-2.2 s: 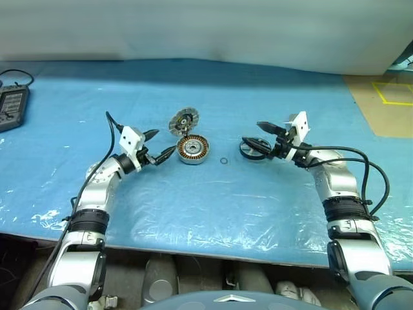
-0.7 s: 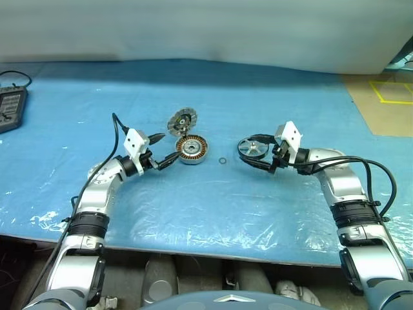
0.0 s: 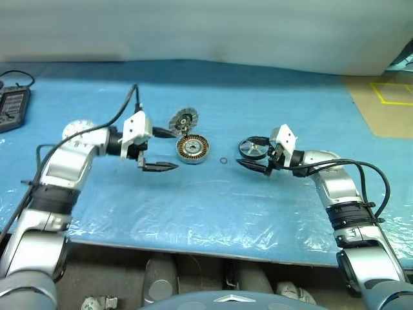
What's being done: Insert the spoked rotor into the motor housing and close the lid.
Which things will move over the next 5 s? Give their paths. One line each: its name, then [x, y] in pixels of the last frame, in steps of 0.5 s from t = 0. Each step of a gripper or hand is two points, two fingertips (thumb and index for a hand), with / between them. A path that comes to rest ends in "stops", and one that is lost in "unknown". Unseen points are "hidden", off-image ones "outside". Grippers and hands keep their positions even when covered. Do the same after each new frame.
motor housing with copper coils: [193, 149] [193, 149] [194, 149] [194, 149] [195, 149] [196, 155] [198, 160] [204, 170] [207, 182] [209, 181] [210, 178]
round gray lid with circuit board: [184, 121] [184, 121] [185, 121] [186, 121] [187, 121] [191, 125] [194, 128] [203, 136] [208, 146] [210, 147] [211, 144]
left gripper: [178, 136]/[179, 166] [191, 139]/[180, 165] [198, 146]/[178, 169] [202, 149]/[180, 168] [197, 152]/[187, 165] [196, 156]/[186, 168] [196, 160]/[185, 171] [201, 169]/[190, 179] [204, 180]/[192, 190] [206, 179]/[194, 189] [207, 176]/[195, 185]
right gripper: [247, 139]/[236, 160] [247, 140]/[235, 161] [247, 140]/[235, 161] [247, 136]/[235, 157] [249, 134]/[237, 157] stops
human hand: outside outside [375, 169]/[371, 171] [391, 220]/[386, 215] [392, 222]/[385, 214] [393, 223]/[387, 217] stops

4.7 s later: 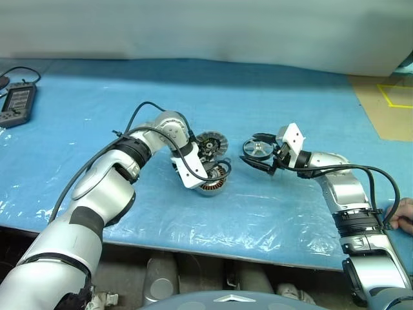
motor housing with copper coils: [210, 180] [210, 176] [213, 174] [213, 174] [213, 173] [212, 173] [211, 173] [182, 142] [159, 164] stops
round gray lid with circuit board: [211, 145] [210, 143] [210, 142] [209, 142] [208, 143] [206, 143] [205, 143] [192, 114] [169, 134] stops
left gripper: [206, 178]/[195, 187] [207, 174]/[196, 184] [216, 165]/[187, 184] [203, 159]/[184, 181] [190, 152]/[182, 179] [176, 146]/[179, 173] [175, 148]/[183, 173] [172, 144]/[181, 170] [168, 144]/[176, 169] [165, 143]/[173, 168] [161, 139]/[151, 165]
right gripper: [252, 135]/[239, 156] [252, 135]/[239, 156] [250, 134]/[237, 156] [248, 140]/[236, 162] [245, 146]/[235, 168] [242, 152]/[234, 175] [238, 157]/[230, 180] [238, 158]/[230, 180] [239, 156]/[230, 178] [236, 147]/[226, 167] [234, 145]/[224, 167]
human hand: [392, 224]/[387, 218] [392, 224]/[387, 218] [392, 225]/[387, 218] [385, 217]/[378, 212] [377, 210]/[369, 205] [370, 203]/[361, 198] [231, 154]/[224, 144] [188, 113]/[190, 101] [166, 136]/[168, 121] [398, 156]/[394, 143] outside

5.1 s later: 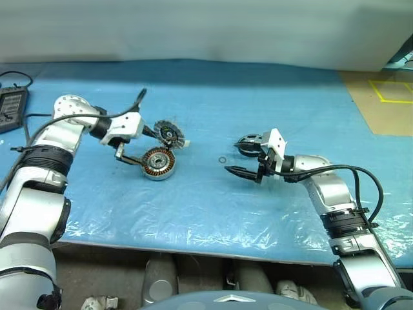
motor housing with copper coils: [159, 164] [159, 163] [159, 163] [159, 163] [159, 163] [160, 163] [165, 159] [181, 158] [192, 164] [194, 175] [203, 174]
round gray lid with circuit board: [170, 134] [170, 134] [170, 134] [170, 134] [170, 134] [169, 134] [170, 129] [184, 125] [194, 129] [196, 139] [214, 141]
left gripper: [160, 138]/[147, 164] [164, 144]/[144, 168] [167, 153]/[142, 172] [167, 159]/[140, 177] [166, 163]/[137, 182] [158, 164]/[148, 175] [165, 160]/[155, 172] [180, 159]/[170, 170] [191, 165]/[182, 178] [192, 176]/[183, 189] [206, 166]/[188, 187]
right gripper: [234, 145]/[224, 167] [233, 143]/[224, 166] [239, 135]/[231, 159] [240, 134]/[232, 157] [240, 134]/[232, 157] [239, 132]/[231, 156] [239, 132]/[230, 155] [236, 138]/[226, 161] [235, 139]/[225, 161] stops

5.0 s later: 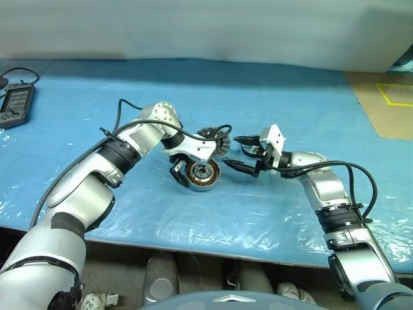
motor housing with copper coils: [203, 174] [199, 174] [198, 174] [196, 174] stops
round gray lid with circuit board: [214, 141] [210, 143] [208, 143] [205, 143] stops
small dark ring washer: [226, 160] [223, 160] [223, 160] [219, 159] [218, 159] [218, 159] [223, 163] [219, 168] [200, 168] [195, 169] [194, 169]
spoked rotor: [256, 147] [252, 145] [252, 145] [251, 143] stops
left gripper: [206, 166]/[188, 187] [197, 164]/[181, 187] [191, 159]/[187, 185] [186, 153]/[193, 175] [183, 152]/[192, 174] [181, 158]/[190, 180] [178, 161]/[186, 184] [178, 163]/[185, 187] stops
right gripper: [232, 138]/[222, 161] [232, 140]/[223, 162] [230, 153]/[221, 175] [230, 154]/[221, 174] [222, 153]/[214, 169] [216, 155]/[214, 161] [221, 159]/[219, 166] [217, 164]/[216, 172] [198, 164]/[197, 172] [193, 165]/[193, 172] [192, 165]/[192, 172]

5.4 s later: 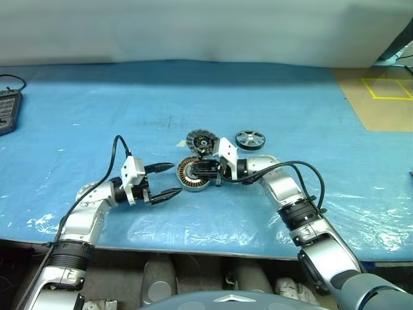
right gripper: [192, 165]/[191, 172] [192, 158]/[187, 180] [191, 160]/[186, 180] [190, 166]/[189, 172] [190, 168]/[190, 171] [191, 169]/[190, 172] [191, 169]/[190, 172] [192, 170]/[191, 172] stops

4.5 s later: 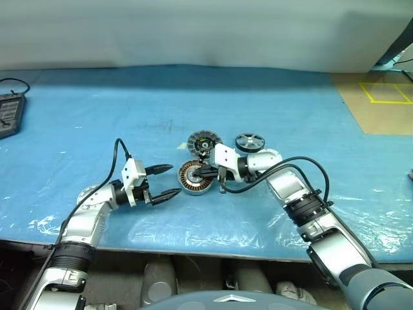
right gripper: [194, 171]/[193, 174] [193, 172]/[192, 175] [192, 173]/[192, 176] [191, 170]/[191, 174] [190, 171]/[190, 175] [190, 171]/[190, 174] [199, 170]/[199, 173] [234, 159]/[232, 163] [255, 129]/[249, 139] [248, 126]/[243, 137] [247, 131]/[242, 143]

